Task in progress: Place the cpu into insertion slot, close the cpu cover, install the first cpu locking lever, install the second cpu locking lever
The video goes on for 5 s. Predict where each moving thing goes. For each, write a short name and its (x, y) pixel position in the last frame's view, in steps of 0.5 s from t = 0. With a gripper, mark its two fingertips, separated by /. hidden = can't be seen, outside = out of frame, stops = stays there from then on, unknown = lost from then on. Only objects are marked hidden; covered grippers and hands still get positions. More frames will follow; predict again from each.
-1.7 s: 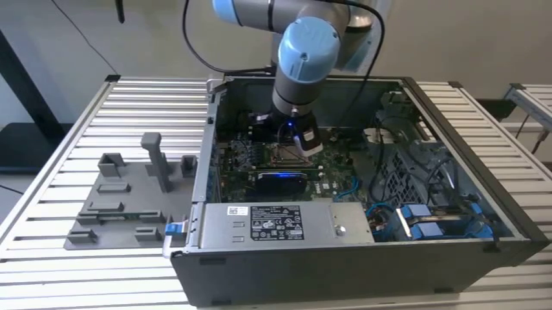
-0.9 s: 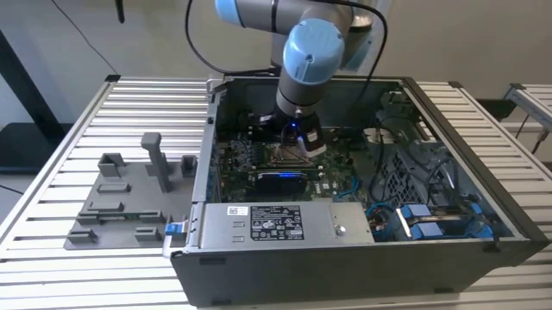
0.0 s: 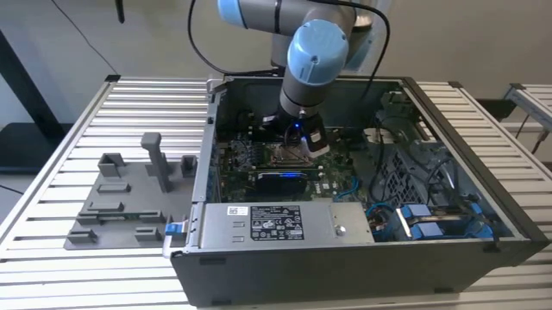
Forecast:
gripper: (287, 142)/(287, 142) (288, 142)/(288, 142) (288, 142)/(288, 142) (287, 139)/(287, 139) (284, 138)/(284, 138) (280, 137)/(280, 137) (278, 137)/(278, 137) (276, 137)/(276, 137) (275, 137)/(275, 137) stops

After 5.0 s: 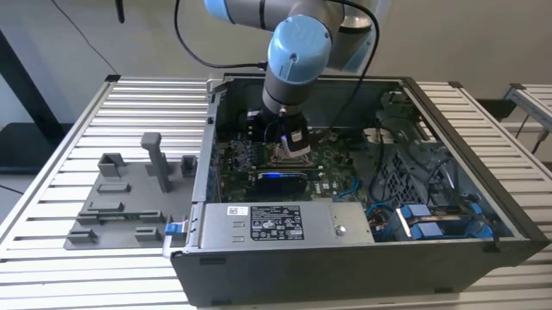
gripper: (272, 138)/(272, 138) (273, 139)/(273, 139) (274, 140)/(274, 140) (274, 140)/(274, 140) (274, 140)/(274, 140) (274, 140)/(273, 140) (274, 140)/(274, 140) (276, 141)/(276, 141) (279, 141)/(279, 141) (282, 141)/(282, 141) (285, 142)/(285, 142)

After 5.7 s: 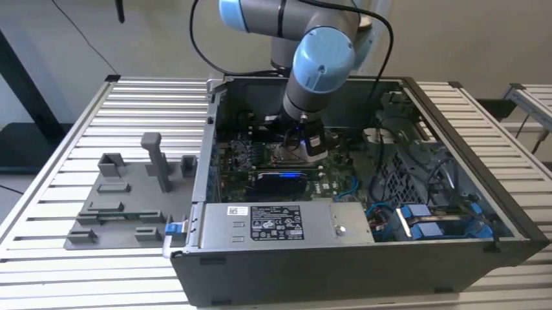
gripper: (288, 142)/(288, 142) (290, 142)/(290, 142) (292, 143)/(292, 142) (293, 142)/(293, 142) (293, 142)/(293, 142) (294, 141)/(293, 141) (293, 140)/(293, 140) (291, 137)/(291, 137) (286, 136)/(286, 136) (277, 137)/(276, 136) (270, 137)/(269, 137)

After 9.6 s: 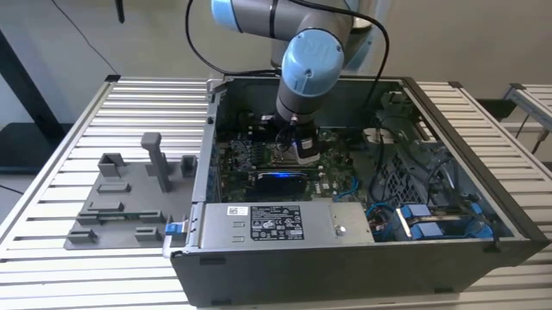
gripper: (286, 142)/(285, 142) (287, 142)/(287, 142) (288, 142)/(288, 142) (290, 142)/(290, 142) (290, 141)/(290, 141) (287, 138)/(287, 138) (282, 137)/(281, 137) (273, 138)/(273, 137) stops

